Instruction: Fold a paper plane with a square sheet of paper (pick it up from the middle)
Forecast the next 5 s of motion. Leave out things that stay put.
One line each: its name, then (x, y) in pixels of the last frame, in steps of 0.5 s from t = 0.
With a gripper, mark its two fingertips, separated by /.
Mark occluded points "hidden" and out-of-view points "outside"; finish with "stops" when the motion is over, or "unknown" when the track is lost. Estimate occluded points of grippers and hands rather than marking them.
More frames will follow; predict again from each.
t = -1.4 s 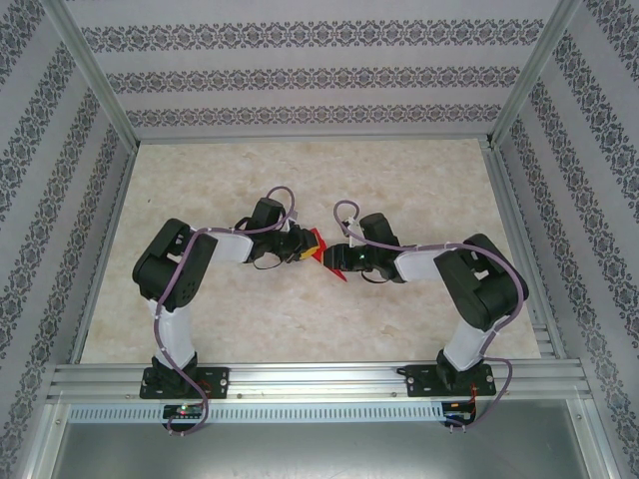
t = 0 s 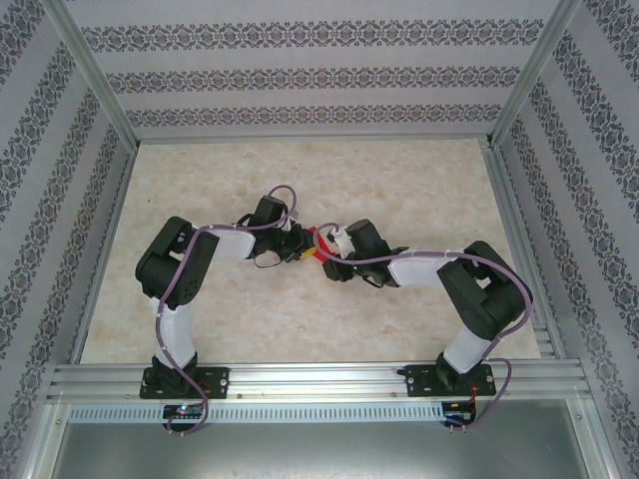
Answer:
robot's right gripper: (325, 267)/(333, 263) (329, 266)/(333, 264) (326, 265)/(326, 265) (322, 271)/(322, 271) (319, 271)/(322, 271) (320, 270)/(322, 270) (322, 269)/(322, 269) (321, 269)/(322, 269) (320, 269)/(322, 269) (322, 269)/(325, 270) (324, 275)/(326, 275)

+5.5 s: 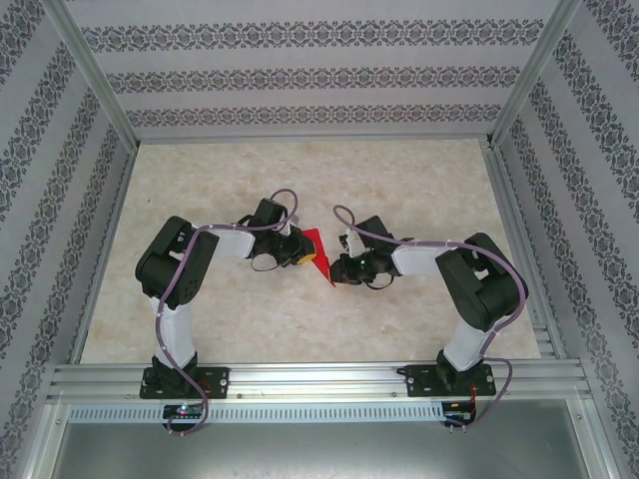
robot's right gripper: (329, 279)/(331, 280) (329, 267)/(334, 268) (316, 270)/(319, 270) (318, 272)/(320, 272) (320, 277)/(323, 277) (324, 278)/(327, 278) (325, 280)/(328, 280) (333, 286)/(335, 286) (323, 267)/(326, 267) (323, 275)/(325, 275) (326, 275)/(326, 275)

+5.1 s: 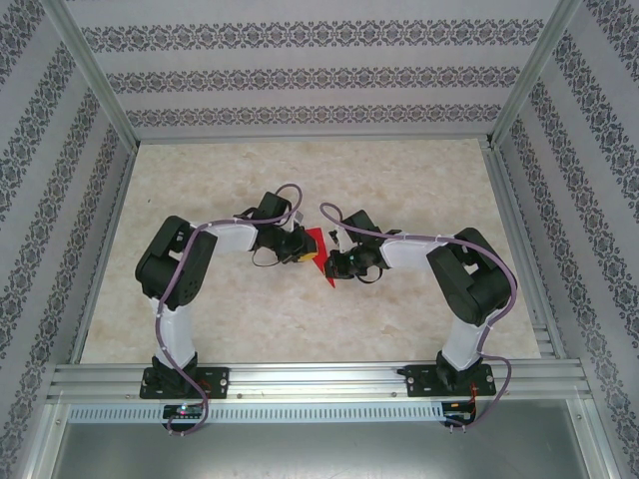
robot's left gripper: (314, 255)/(317, 253) (319, 265)/(321, 264) (318, 264)/(320, 263) (318, 264)/(320, 263) (317, 256)/(322, 254) (311, 249)/(316, 248) (312, 246)/(318, 245) (303, 230)/(308, 229) (290, 220)/(295, 219) (322, 254)/(324, 254) (325, 259)/(327, 259)

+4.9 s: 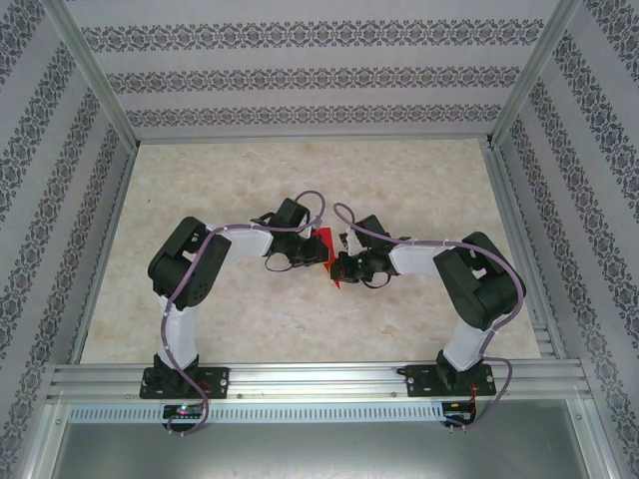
red folded paper plane: (323, 251) (324, 251) (324, 251) (326, 251) (326, 251) (326, 251) (326, 251) (328, 252) (338, 259) (334, 263) (330, 265)
robot's left gripper: (326, 261)/(328, 260) (323, 255)/(325, 254) (300, 227)/(304, 226) (280, 221)/(294, 215) (294, 244)/(316, 238) (313, 252)/(334, 250) (311, 254)/(319, 254) (319, 238)/(320, 238) (328, 257)/(328, 257) (324, 259)/(325, 259) (322, 265)/(323, 264)
robot's right gripper: (331, 278)/(331, 278) (333, 277)/(333, 277) (333, 277)/(333, 277) (326, 257)/(337, 260) (359, 241)/(382, 250) (393, 240)/(419, 256) (394, 242)/(419, 258) (380, 240)/(404, 254) (348, 244)/(362, 249) (335, 254)/(346, 257) (330, 259)/(341, 261)

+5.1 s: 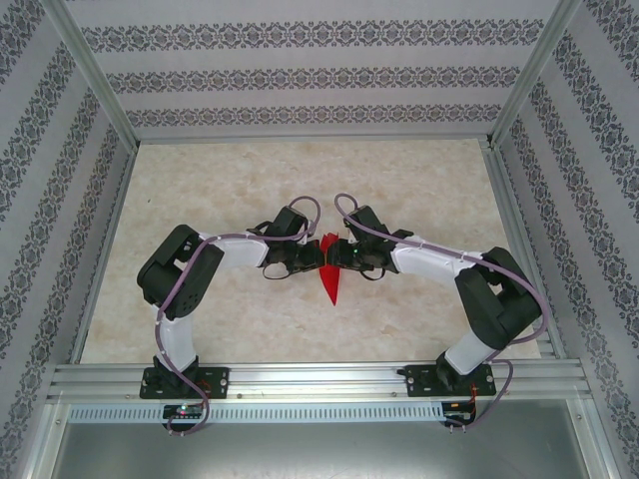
red folded paper plane: (329, 265) (330, 265) (331, 265) (332, 265) (333, 265) (339, 266) (342, 265) (342, 263) (343, 259) (343, 248) (343, 234)
robot's left gripper: (323, 264)/(323, 264) (323, 263)/(323, 263) (323, 263)/(323, 263) (323, 263)/(324, 263) (324, 262)/(324, 262) (304, 254)/(320, 247) (259, 238)/(286, 226) (249, 245)/(279, 232) (245, 247)/(276, 233) stops
robot's right gripper: (330, 259)/(341, 261) (329, 254)/(339, 256) (328, 263)/(340, 265) (325, 275)/(338, 276) (328, 278)/(338, 279) (342, 275)/(343, 275) (344, 271)/(347, 271) (341, 271)/(346, 271) stops

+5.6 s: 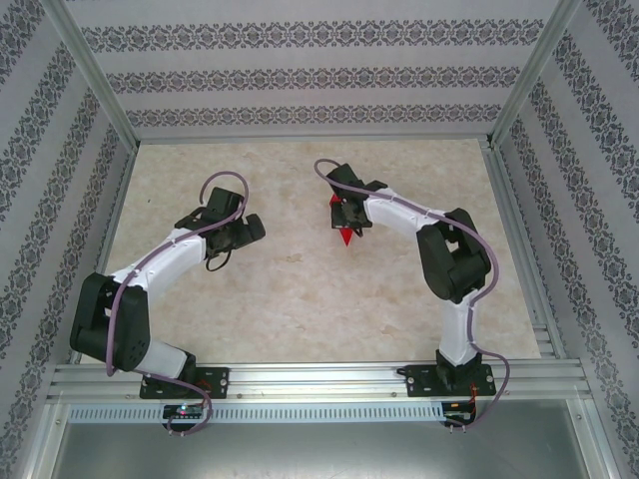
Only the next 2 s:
robot's left gripper: (223, 246)/(255, 231) (212, 241)/(245, 228) (189, 223)/(225, 211) (162, 233)/(199, 220) (181, 229)/(217, 226)
robot's right gripper: (345, 221)/(346, 222) (342, 223)/(344, 223) (335, 210)/(354, 211) (397, 184)/(434, 193) (440, 225)/(475, 237)

